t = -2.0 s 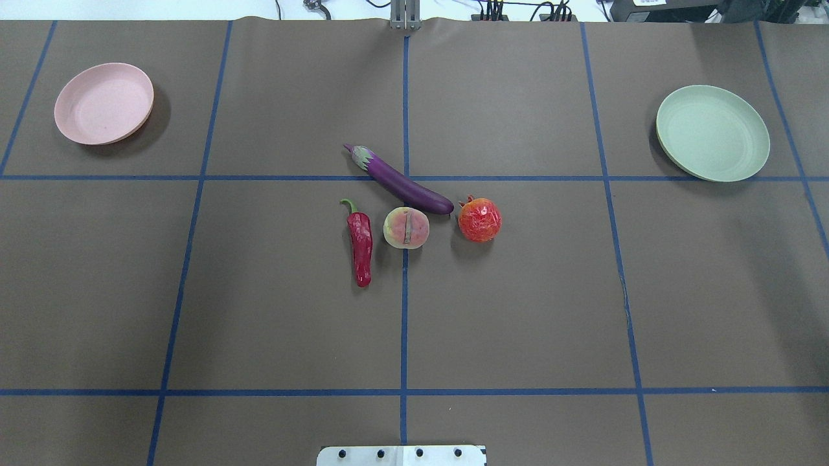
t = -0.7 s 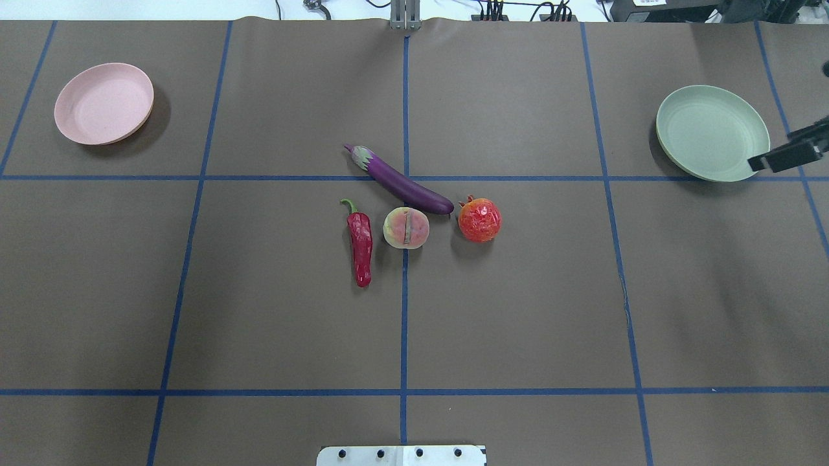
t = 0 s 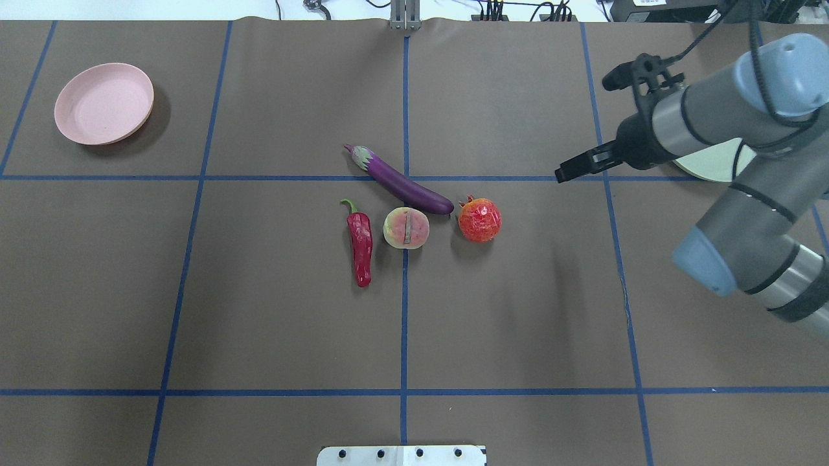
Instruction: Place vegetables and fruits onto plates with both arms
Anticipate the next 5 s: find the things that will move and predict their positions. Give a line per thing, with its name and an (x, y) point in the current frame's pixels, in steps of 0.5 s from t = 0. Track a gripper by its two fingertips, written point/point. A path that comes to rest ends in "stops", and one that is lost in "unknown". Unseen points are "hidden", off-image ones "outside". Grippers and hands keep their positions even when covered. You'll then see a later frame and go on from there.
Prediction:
red pomegranate: (479, 220) (479, 220) (479, 220) (479, 220) (479, 220) (479, 220) (496, 201) (574, 149) (652, 119) (694, 128) (701, 136)
robot's right gripper: (562, 175)/(602, 161) (477, 192)/(522, 179) (440, 194)/(486, 182) (452, 200)/(497, 188) (457, 211)/(501, 197) (457, 219)/(497, 206) (468, 203)/(503, 192) (552, 141)/(587, 127) (638, 115)/(670, 101) (680, 127)/(707, 115) (681, 127)/(715, 113)

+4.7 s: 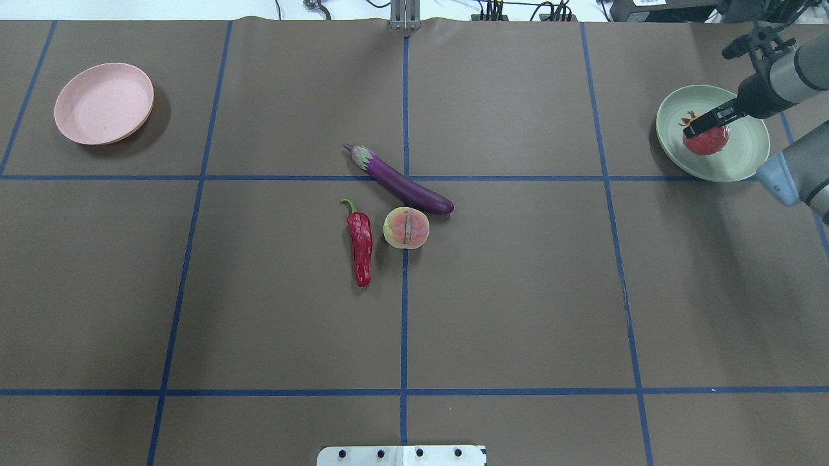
yellow-pink peach: (405, 228) (405, 228) (405, 228) (405, 228) (405, 228) (405, 230) (404, 232) (403, 227) (404, 227) (511, 183) (623, 139)
robot's right gripper: (686, 132)/(715, 120) (664, 115)/(698, 102) (555, 127)/(588, 121) (439, 154)/(487, 151) (373, 186)/(423, 188) (386, 207)/(434, 207) (383, 219)/(430, 218) (384, 224)/(431, 223) (386, 225)/(431, 223) (428, 168)/(473, 164) (572, 113)/(613, 103)

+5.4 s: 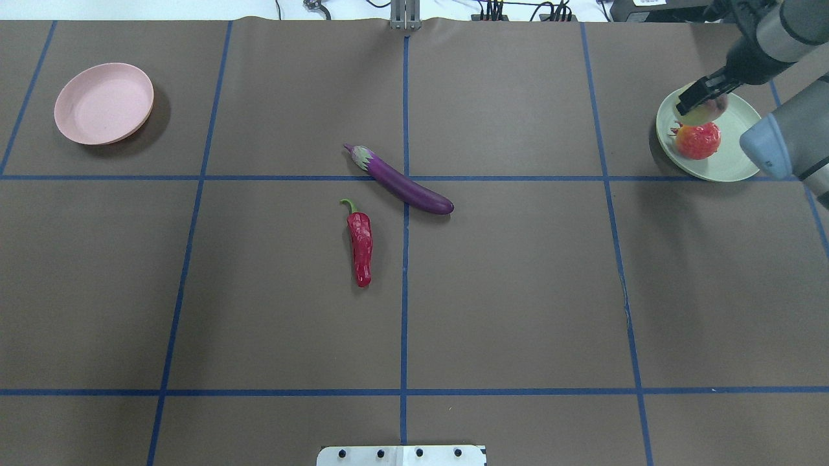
yellow-pink peach: (703, 106) (723, 116) (743, 125) (750, 128) stops
robot's left gripper: outside outside outside outside outside outside (28, 173)/(76, 179) (195, 186)/(245, 182) (278, 164)/(321, 168) (335, 180)/(376, 186) (367, 198)/(409, 205)
robot's right gripper: (679, 109)/(715, 93) (747, 121)/(780, 102) (740, 117)/(778, 98) (765, 108)/(806, 90) outside outside outside outside outside outside outside

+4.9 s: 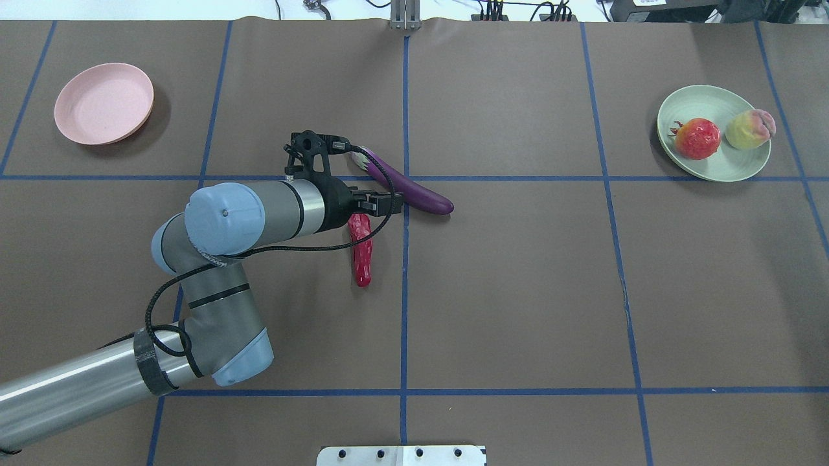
red chili pepper: (360, 243) (360, 243) (360, 243) (360, 243) (354, 235) (334, 210) (314, 185) (217, 93) (134, 59) (96, 67) (96, 85)
robot's left gripper: (358, 190)/(400, 197) (353, 208)/(398, 216) (329, 210)/(378, 220) (345, 212)/(391, 218) (347, 214)/(384, 218) (343, 208)/(362, 210) (309, 152)/(330, 159) (225, 68)/(242, 81) (147, 29)/(161, 44) (114, 40)/(128, 56) (103, 41)/(135, 71)

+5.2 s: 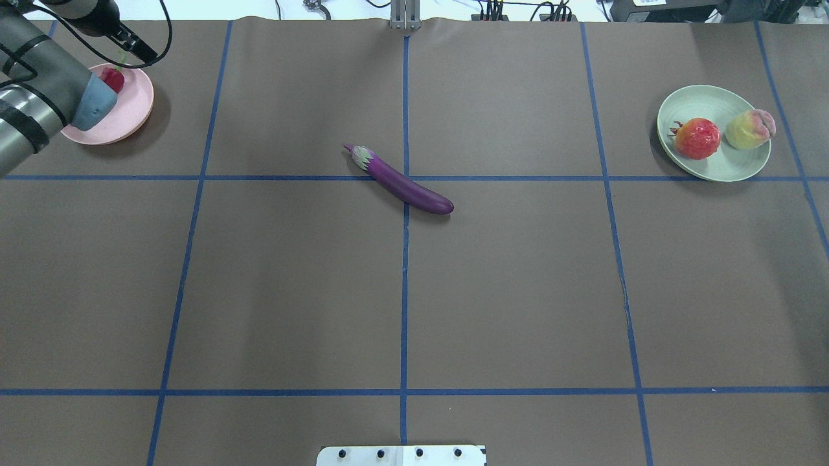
purple eggplant: (400, 183) (400, 183) (400, 183) (400, 183) (399, 186) (398, 189) (357, 155) (315, 119) (145, 77) (97, 80) (109, 88)
robot's left gripper: (123, 36)/(160, 63) (233, 68)/(278, 75) (350, 142)/(397, 140) (374, 180)/(419, 174) (377, 195)/(421, 187) (383, 199)/(417, 193) (391, 186)/(410, 184) (308, 129)/(327, 133) (138, 79)/(155, 89) (90, 81)/(104, 93) (104, 84)/(123, 103)

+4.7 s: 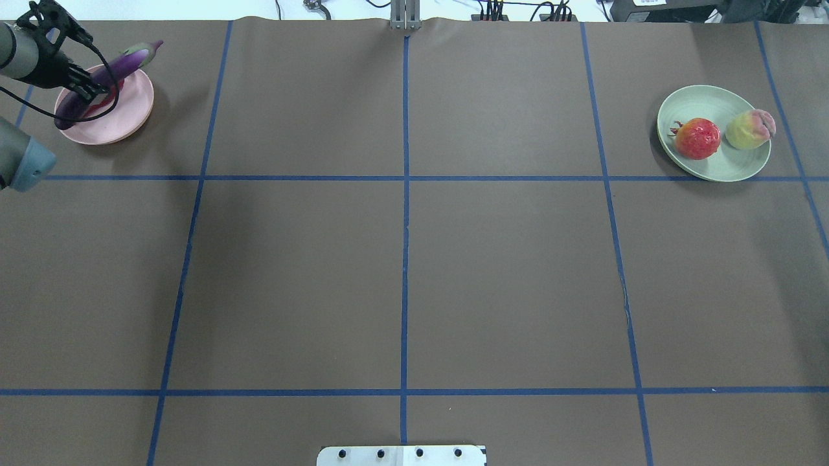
robot's left gripper: (100, 84)/(113, 96) (98, 78)/(126, 104) (50, 58)/(87, 83) outside outside outside outside outside outside outside outside

